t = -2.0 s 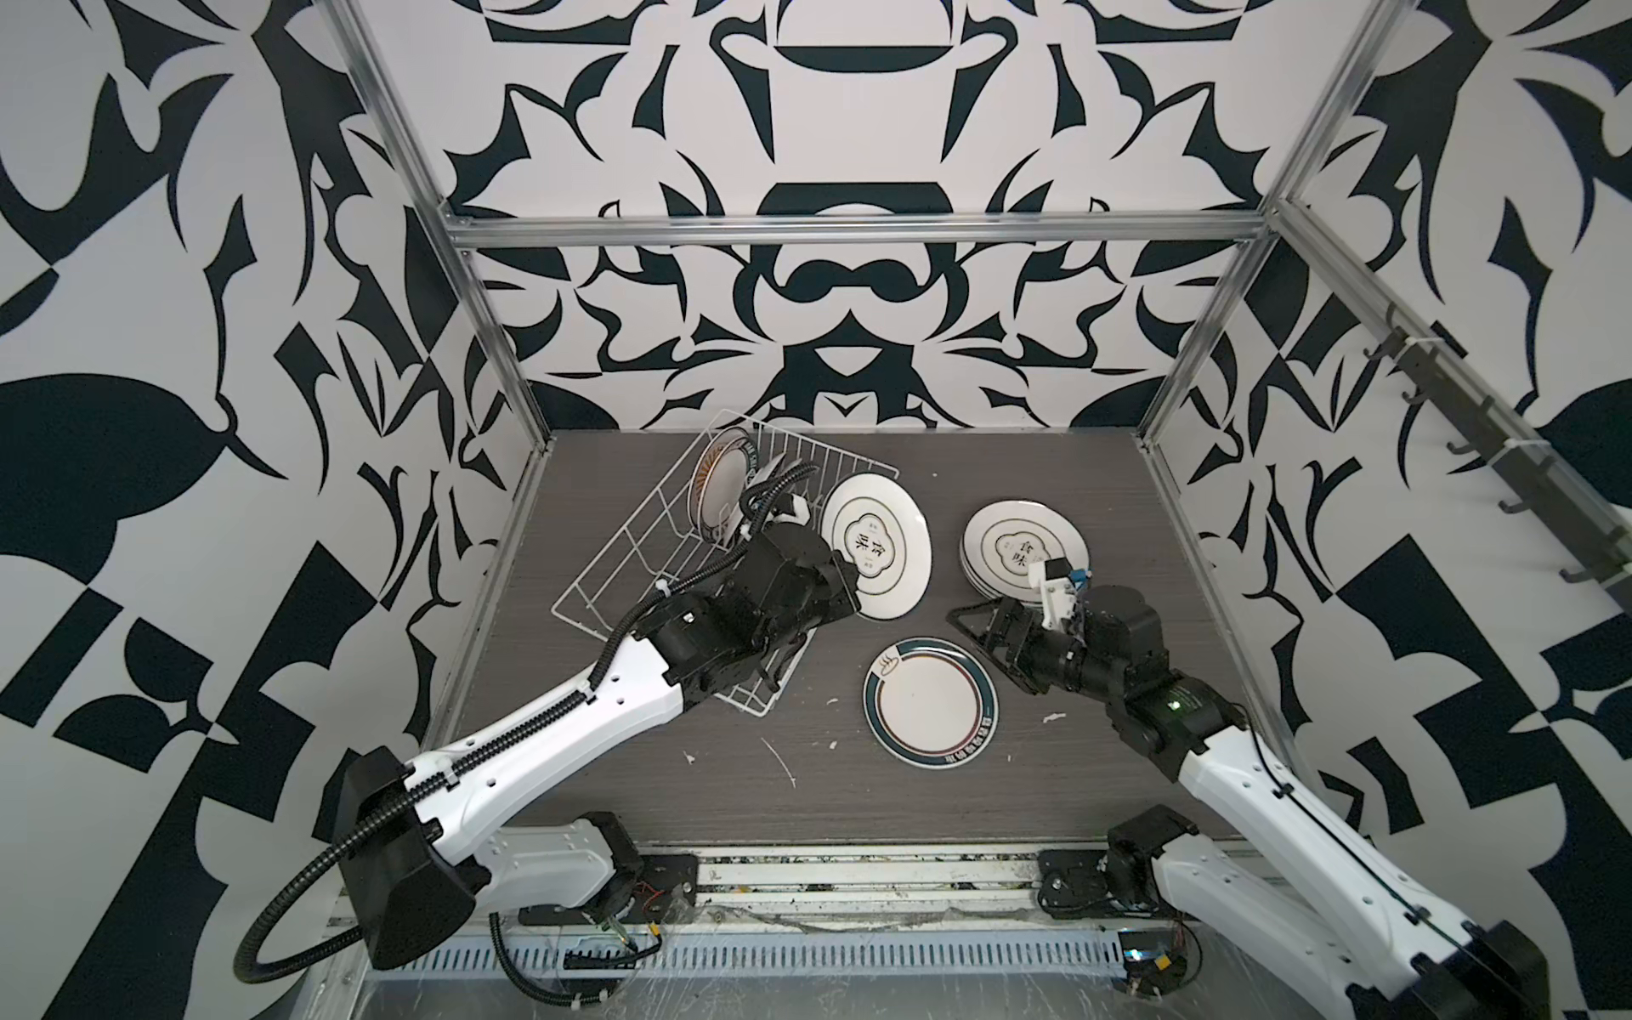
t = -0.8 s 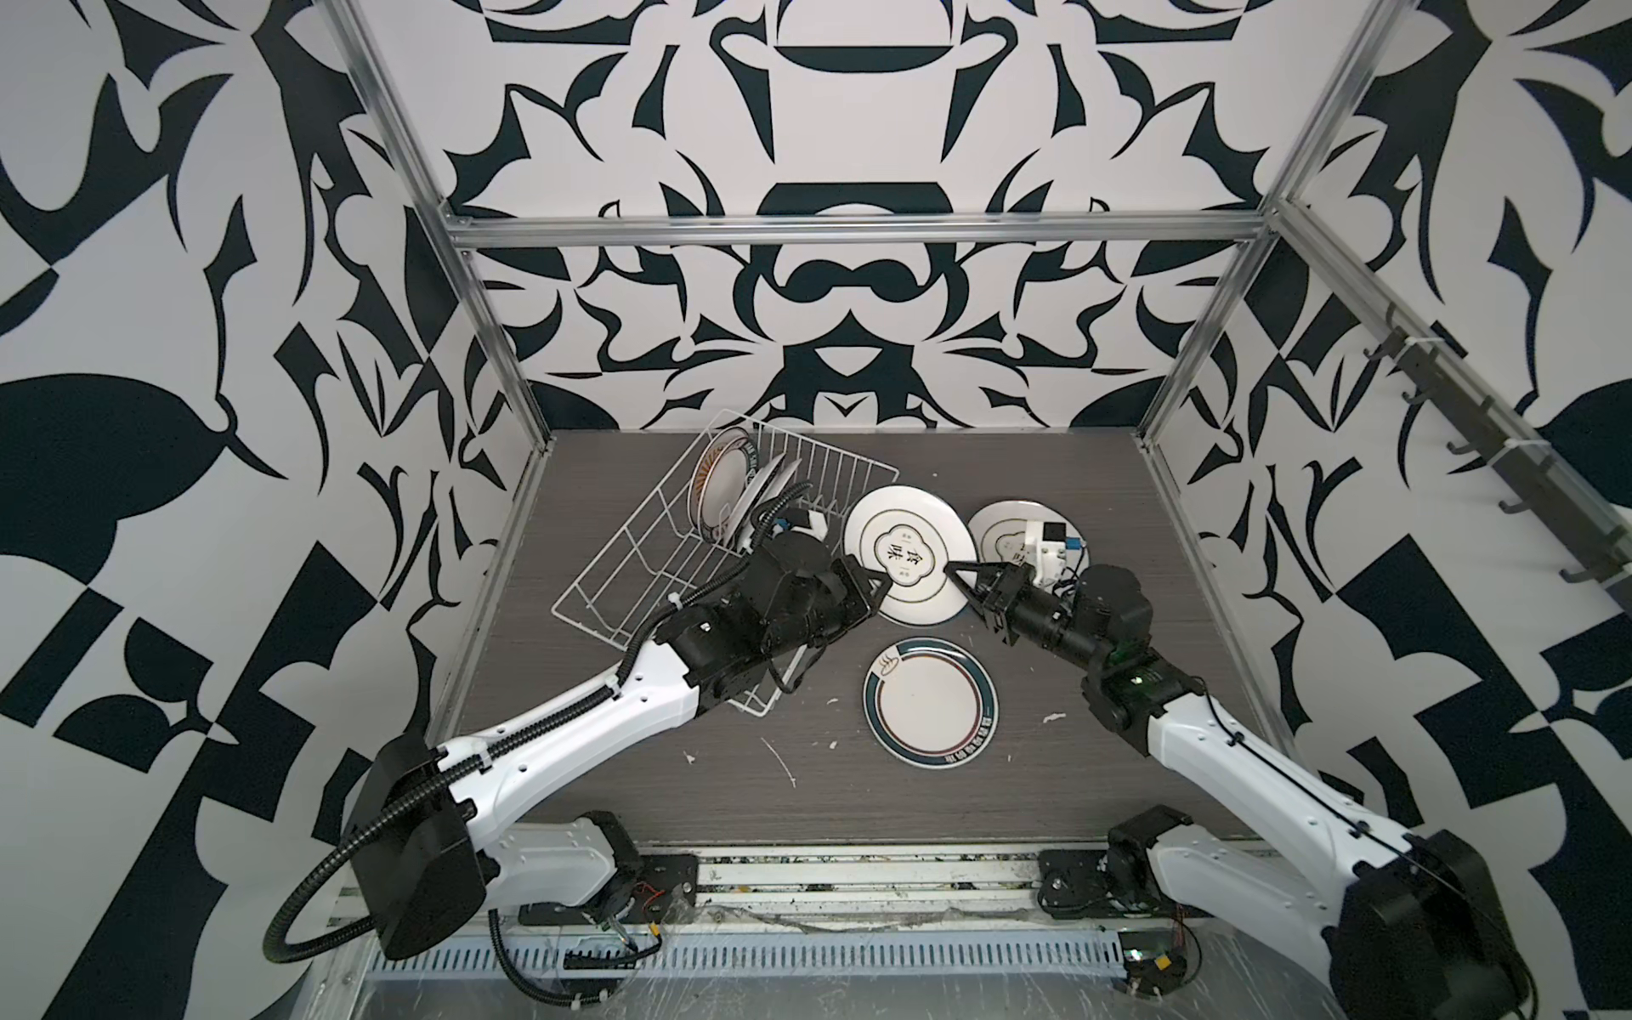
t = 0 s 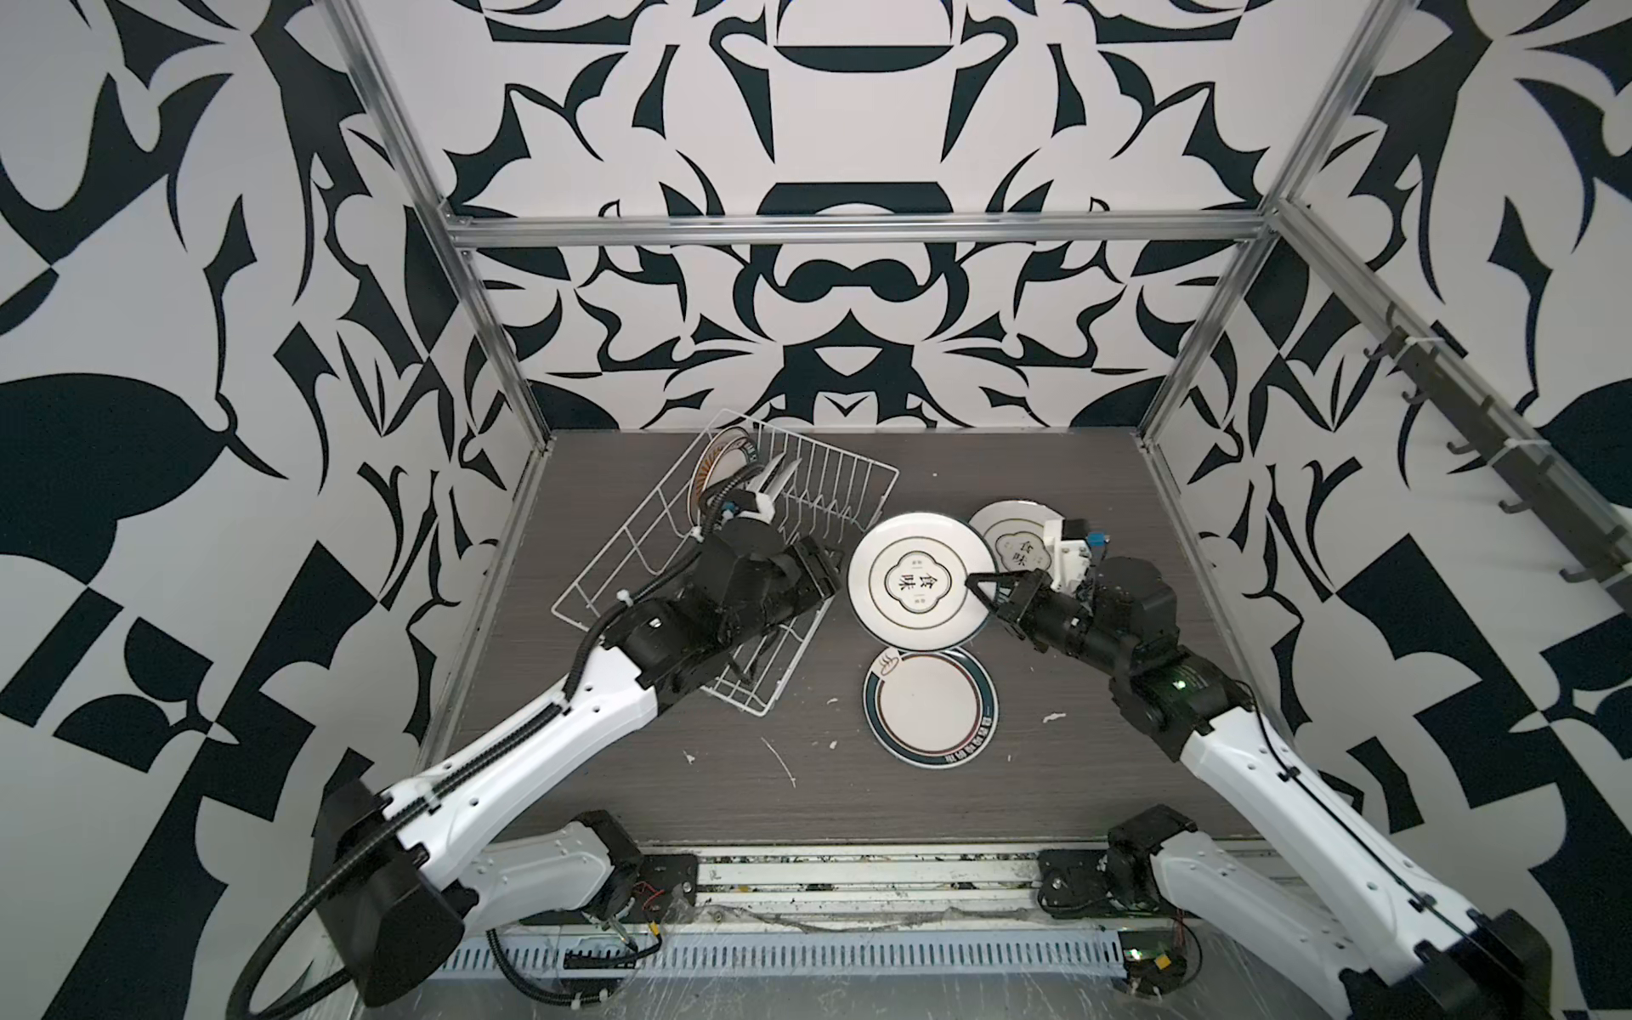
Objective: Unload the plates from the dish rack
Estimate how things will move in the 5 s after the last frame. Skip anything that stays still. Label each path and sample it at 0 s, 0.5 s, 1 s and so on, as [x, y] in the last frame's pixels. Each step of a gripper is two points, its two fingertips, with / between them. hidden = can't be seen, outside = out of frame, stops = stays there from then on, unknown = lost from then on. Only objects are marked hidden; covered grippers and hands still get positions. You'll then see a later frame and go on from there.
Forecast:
white plate with black emblem: [923, 579] [939, 630] [951, 668] [953, 686] [948, 692] [945, 698] [942, 704] [930, 698] stops
left gripper: [831, 546]/[839, 576] [779, 546]/[789, 579] [736, 566]/[746, 597] [718, 578]/[729, 609] [717, 586]/[727, 617] [717, 594]/[727, 624] [717, 602]/[727, 632] [719, 605]/[730, 636] [757, 566]/[773, 589] [801, 515]/[824, 531] [819, 495]/[844, 507]
right gripper: [966, 579]/[972, 589] [985, 624]/[992, 634] [995, 657]/[1001, 667] [996, 673]/[1001, 683] [989, 677]/[994, 687] [984, 689]/[990, 698] [981, 706]/[988, 714] [958, 690]/[965, 701] [955, 658]/[959, 683] [965, 624]/[965, 659] [972, 609]/[972, 643]

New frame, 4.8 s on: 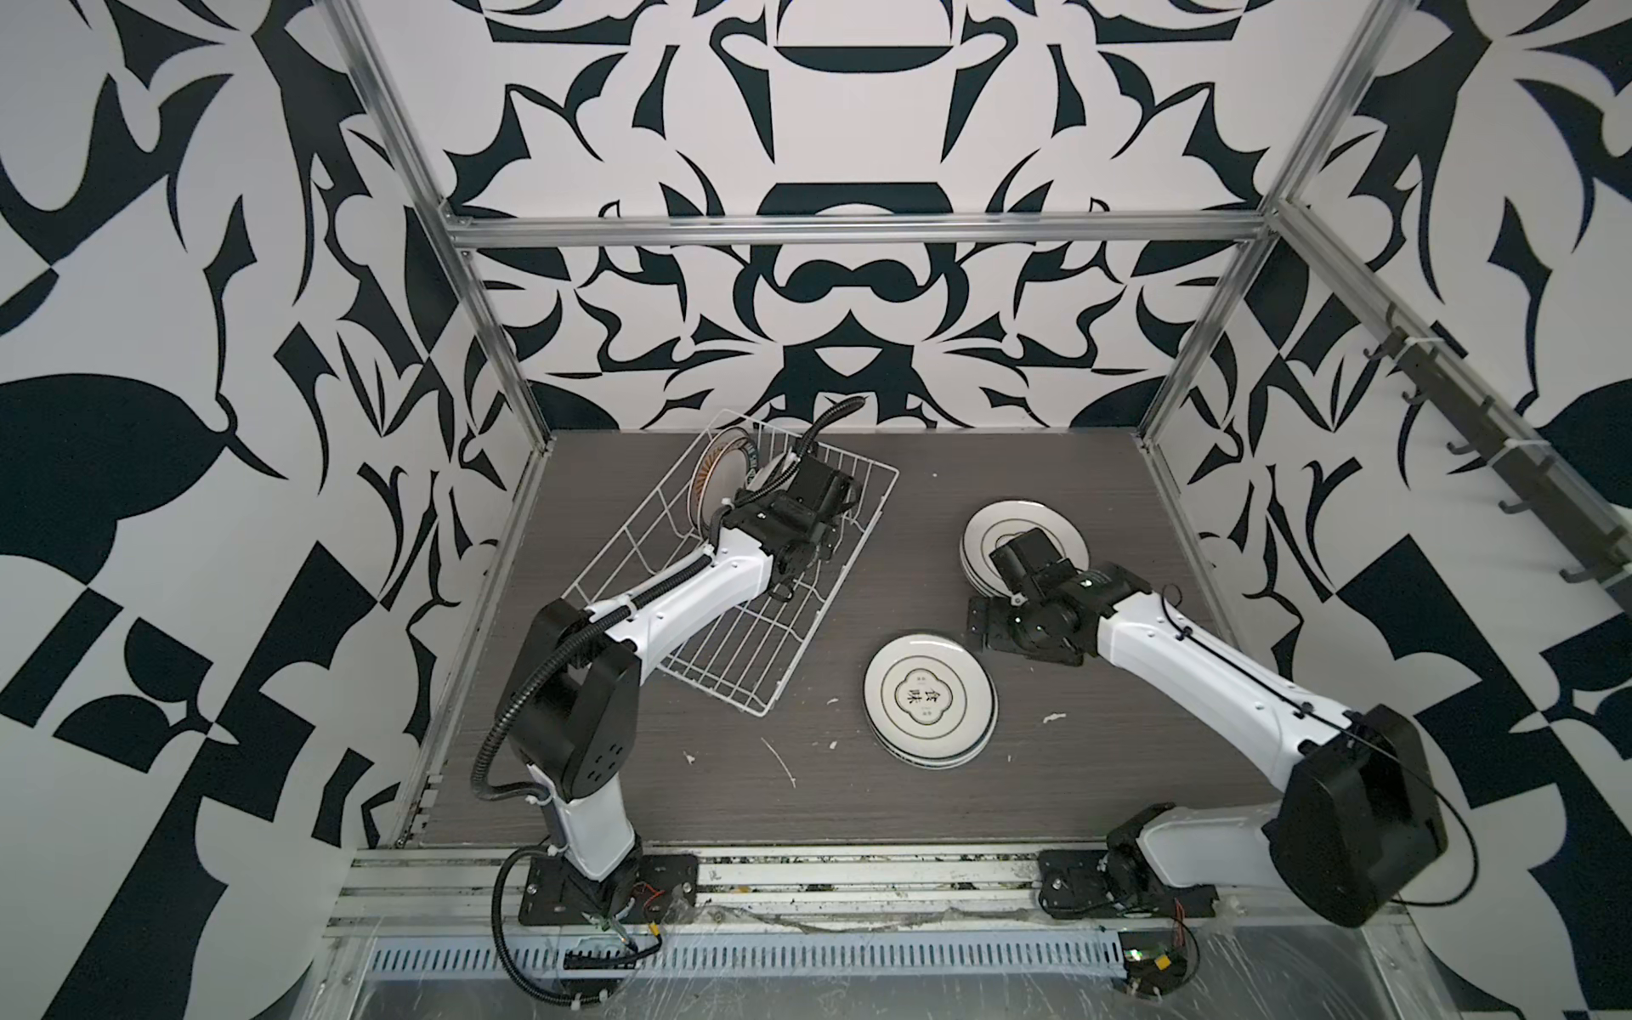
white plate with black emblem: hidden hidden hidden hidden hidden hidden hidden hidden [806, 510] [815, 533] [830, 539]
white wire dish rack: [732, 561] [732, 561] [732, 561] [732, 561] [732, 561] [737, 564] [742, 564] [756, 570] stops
left gripper: [821, 495]/[847, 507] [816, 495]/[841, 507] [816, 492]/[841, 505] [801, 487]/[826, 500] [788, 482]/[811, 495] [785, 487]/[796, 492] [788, 488]/[799, 493] [808, 501]/[817, 507] [816, 523]/[820, 531] [814, 554]/[810, 564] [825, 561]/[817, 573]
right gripper: [972, 609]/[972, 643] [972, 609]/[972, 643] [969, 609]/[969, 643] [977, 615]/[977, 650] [977, 615]/[977, 650] [982, 609]/[979, 645] [978, 609]/[975, 644] [970, 610]/[968, 641] [957, 608]/[963, 638] [931, 595]/[951, 626] [905, 572]/[933, 605]

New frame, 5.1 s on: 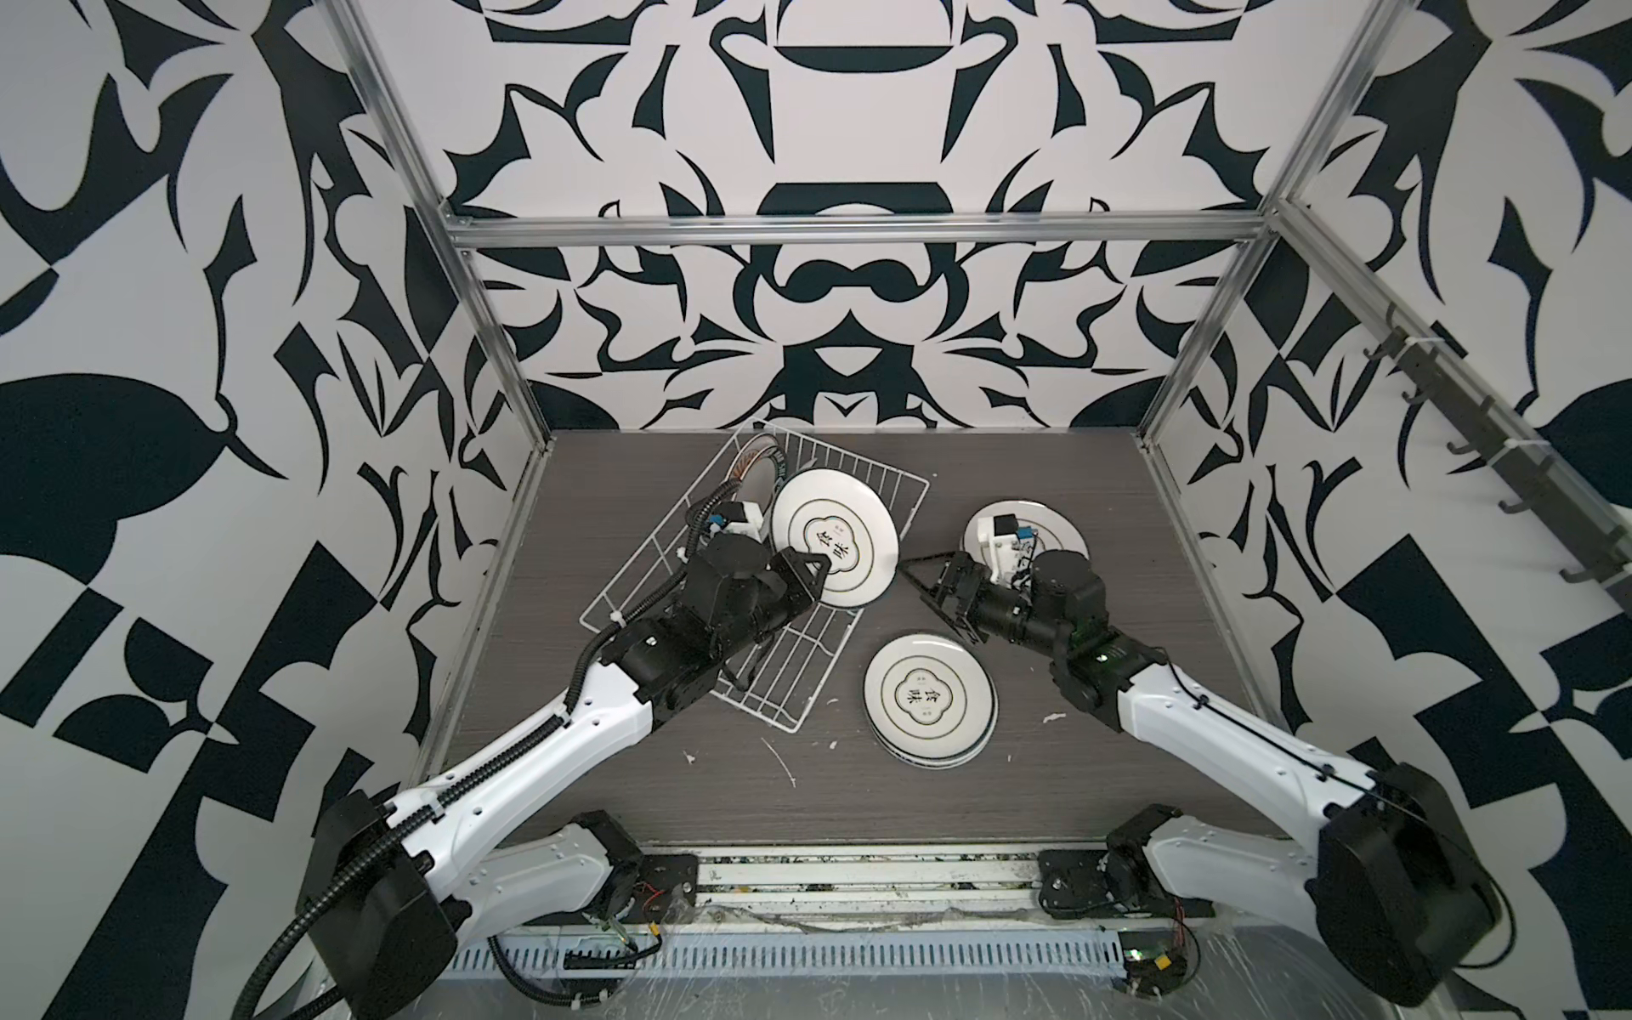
white plate with black emblem: [834, 538] [867, 543] [879, 534] [887, 548] [928, 574] [973, 647] [961, 664] [949, 680] [939, 692] stops
left gripper: [829, 558]/[821, 571] [860, 561]/[852, 571] [871, 551]/[864, 562] [878, 561]/[873, 573] [841, 526]/[851, 552] [788, 528]/[798, 558] [785, 526]/[799, 553] [782, 524]/[800, 549] [787, 518]/[808, 540] [806, 506]/[828, 522] [826, 485]/[853, 499]
right gripper: [900, 566]/[928, 599] [883, 557]/[899, 578] [897, 549]/[905, 562] [908, 561]/[916, 571] [953, 584]/[958, 595] [998, 655]/[1003, 665] [988, 671]/[994, 681] [978, 688]/[985, 696] [972, 691]/[976, 704] [972, 667]/[966, 696] [975, 655]/[968, 690]

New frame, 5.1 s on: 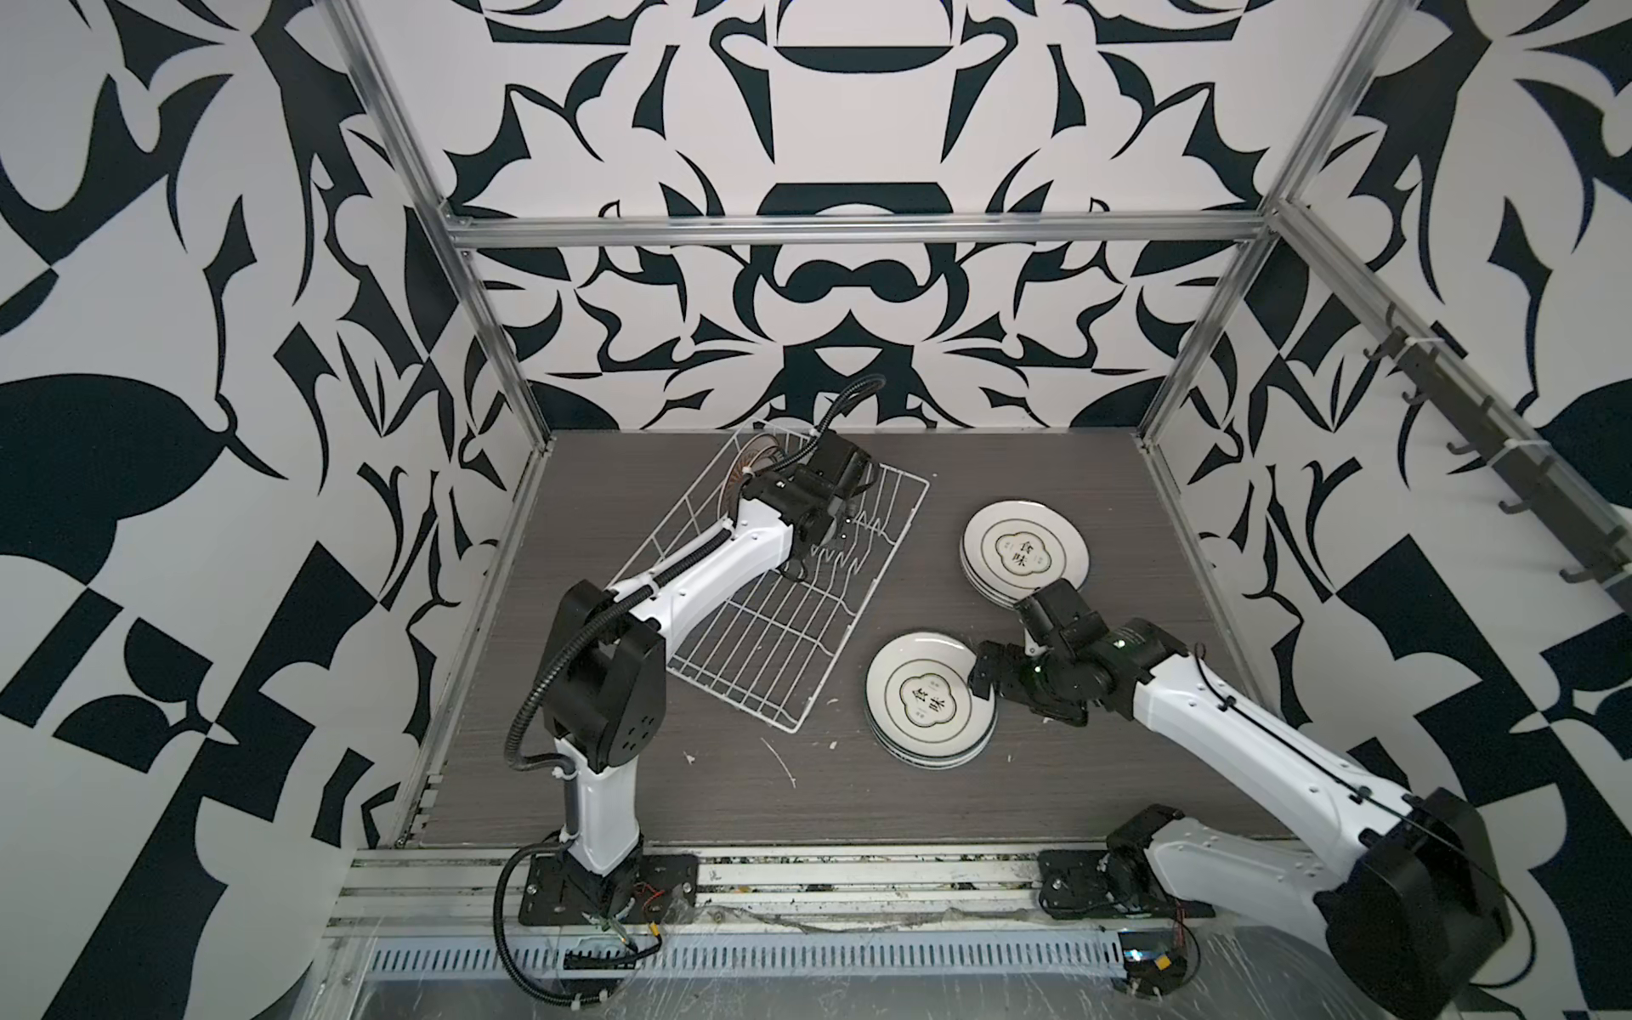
green-rimmed plate: hidden hidden hidden hidden hidden hidden hidden [833, 513] [862, 528] [877, 528] [885, 529]
left gripper: [831, 479]/[859, 492] [813, 469]/[839, 482] [811, 470]/[836, 482] [801, 475]/[821, 484] [802, 479]/[812, 484] [822, 478]/[832, 483] [826, 479]/[836, 486] [829, 519]/[829, 528] [844, 542]/[836, 553] [856, 540]/[849, 552] [868, 538]/[858, 549]
right gripper: [977, 653]/[969, 688] [990, 647]/[982, 680] [993, 645]/[985, 678] [997, 645]/[989, 678] [996, 644]/[989, 677] [984, 629]/[978, 660] [969, 611]/[972, 641] [946, 590]/[965, 623] [926, 569]/[949, 601] [912, 550]/[931, 573] [911, 536]/[921, 551]

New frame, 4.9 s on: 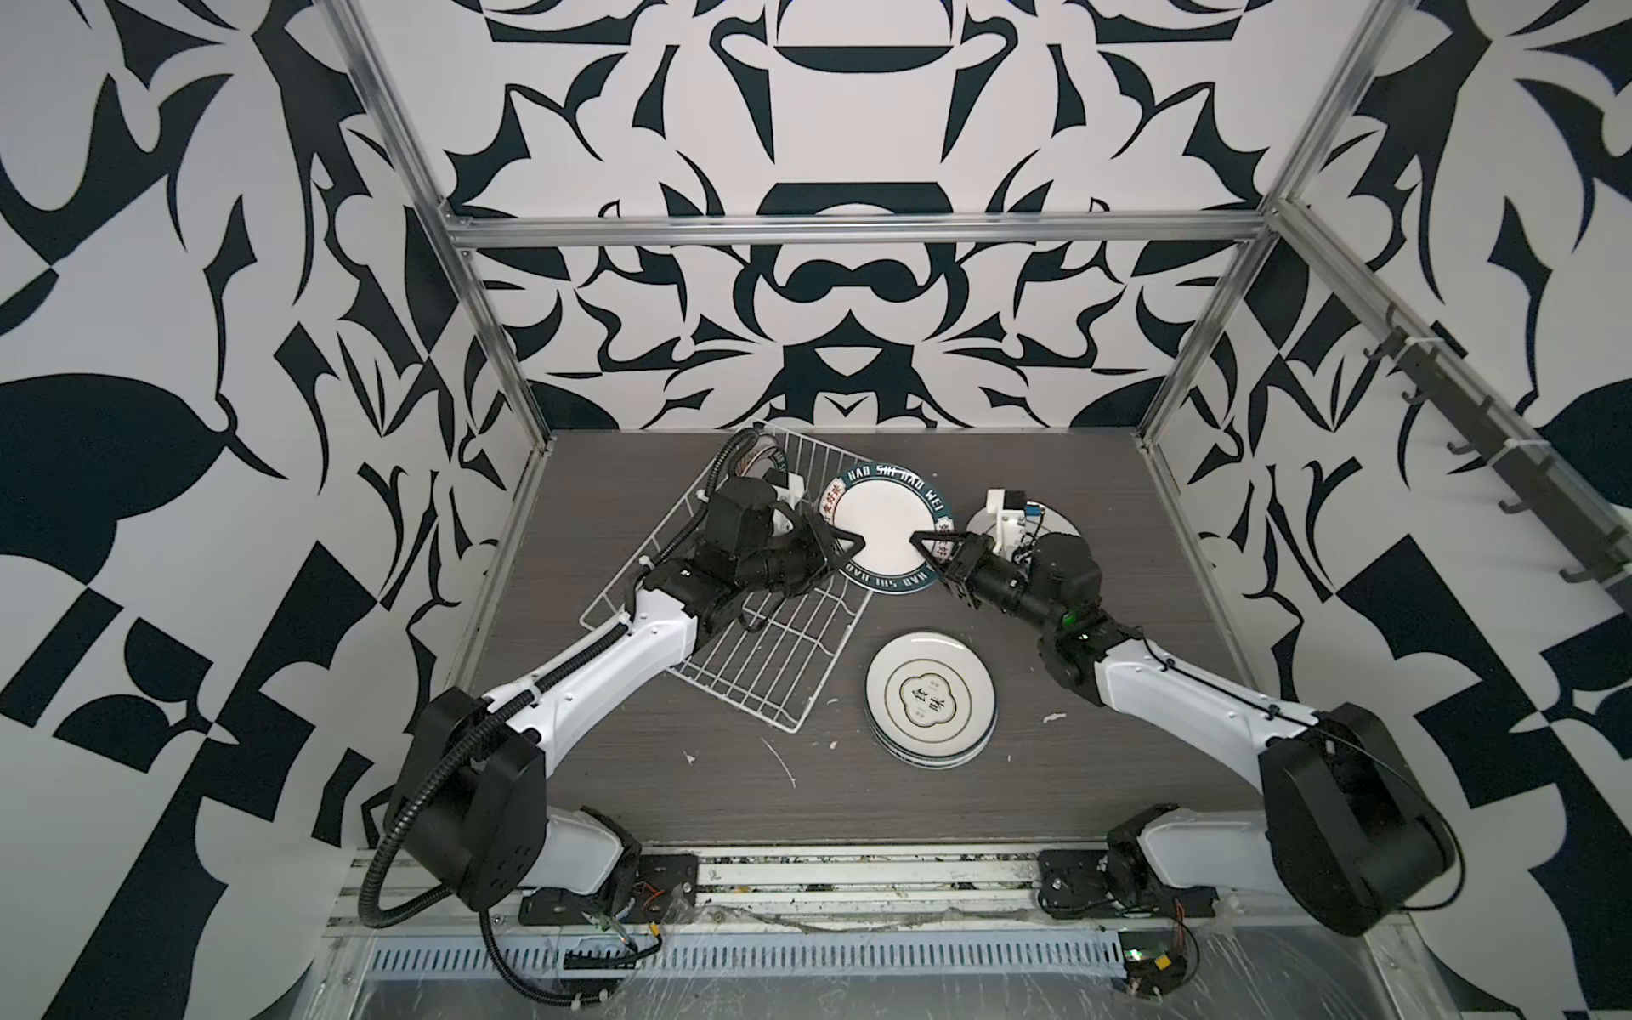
green-rimmed plate: [885, 528] [887, 535] [941, 548] [954, 606] [967, 664] [968, 701] [950, 703] [935, 699] stops
left gripper: [864, 538]/[857, 548] [880, 538]/[862, 551] [788, 505]/[796, 530] [770, 507]/[781, 529] [753, 509]/[766, 528] [743, 511]/[758, 528] [745, 515]/[761, 532] [746, 517]/[764, 534] [748, 516]/[768, 532] [753, 509]/[775, 523] [761, 493]/[786, 504]
right gripper: [910, 535]/[921, 551] [913, 538]/[921, 551] [972, 543]/[979, 553] [984, 596]/[992, 606] [997, 649]/[1005, 659] [998, 685]/[1006, 695] [987, 696]/[995, 703] [978, 686]/[983, 698] [982, 675]/[979, 695] [981, 666]/[973, 692] [973, 661]/[963, 689]

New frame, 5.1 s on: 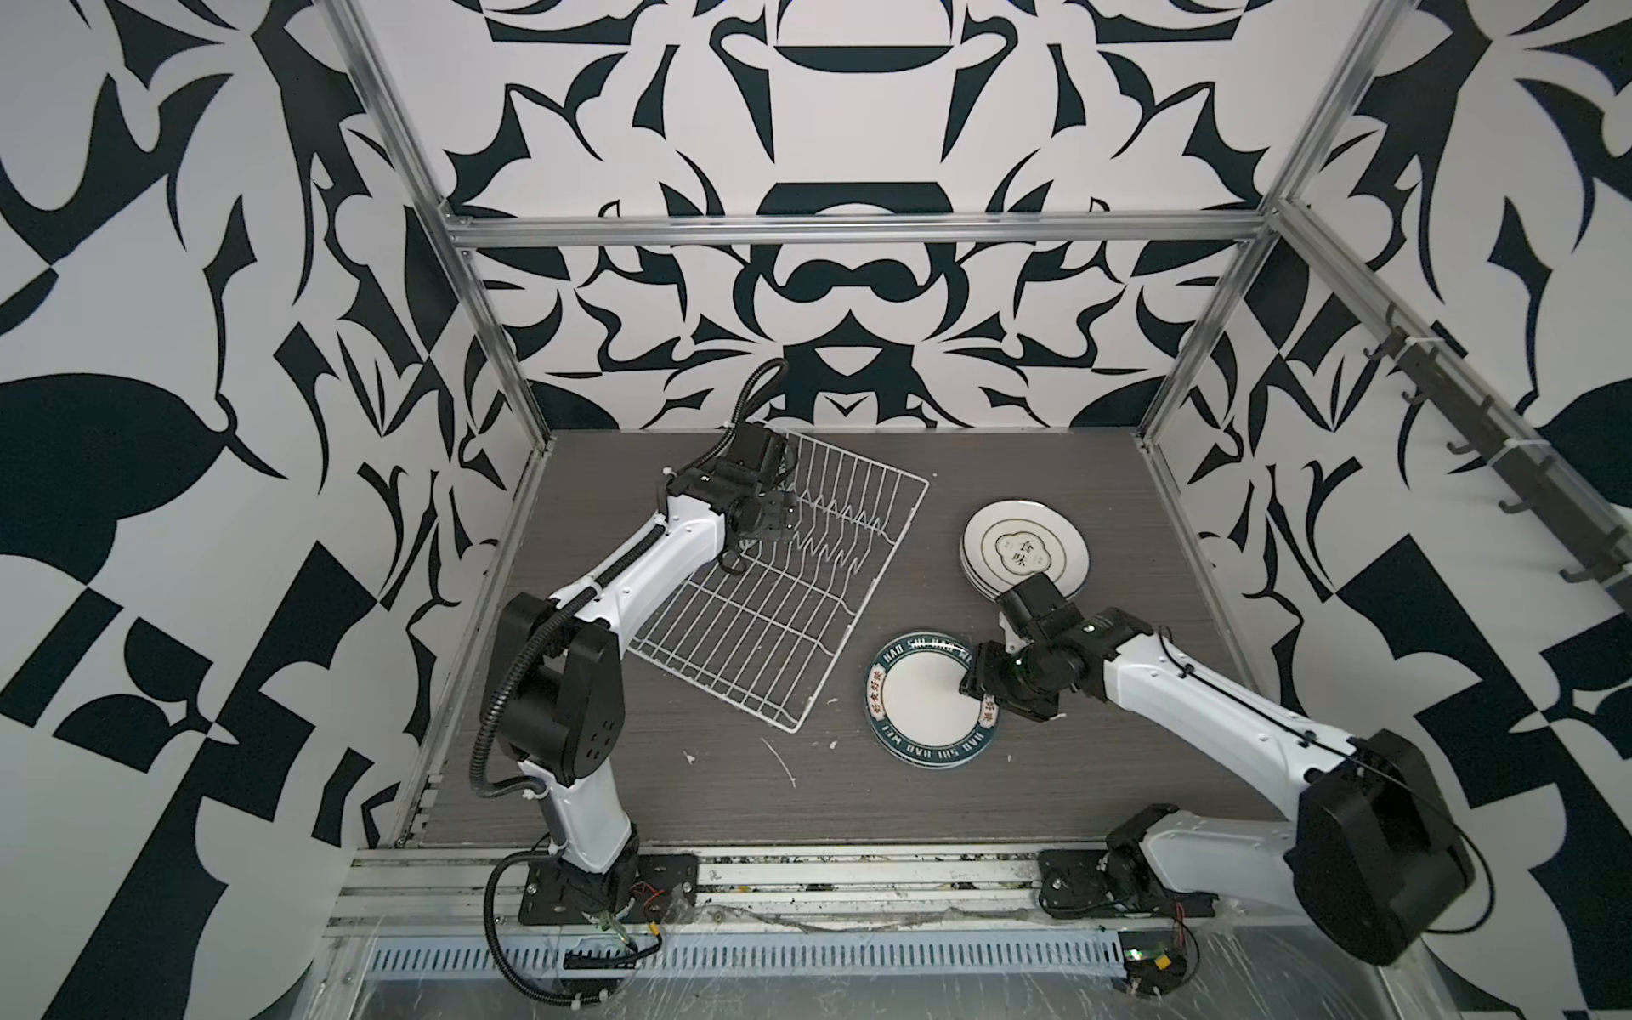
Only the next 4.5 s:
left gripper: [762, 490]/[788, 500] [767, 483]/[792, 494] [768, 478]/[792, 488] [769, 475]/[789, 484] [772, 477]/[784, 482] [782, 470]/[792, 476] [792, 470]/[801, 476] [801, 500]/[804, 509] [811, 530]/[807, 541] [824, 547]/[816, 559]
right gripper: [972, 660]/[961, 688] [983, 646]/[977, 680] [995, 645]/[992, 682] [1002, 648]/[1000, 687] [1002, 650]/[1000, 688] [997, 645]/[992, 682] [984, 633]/[978, 668] [943, 596]/[948, 630] [902, 560]/[918, 592] [871, 535]/[892, 561]

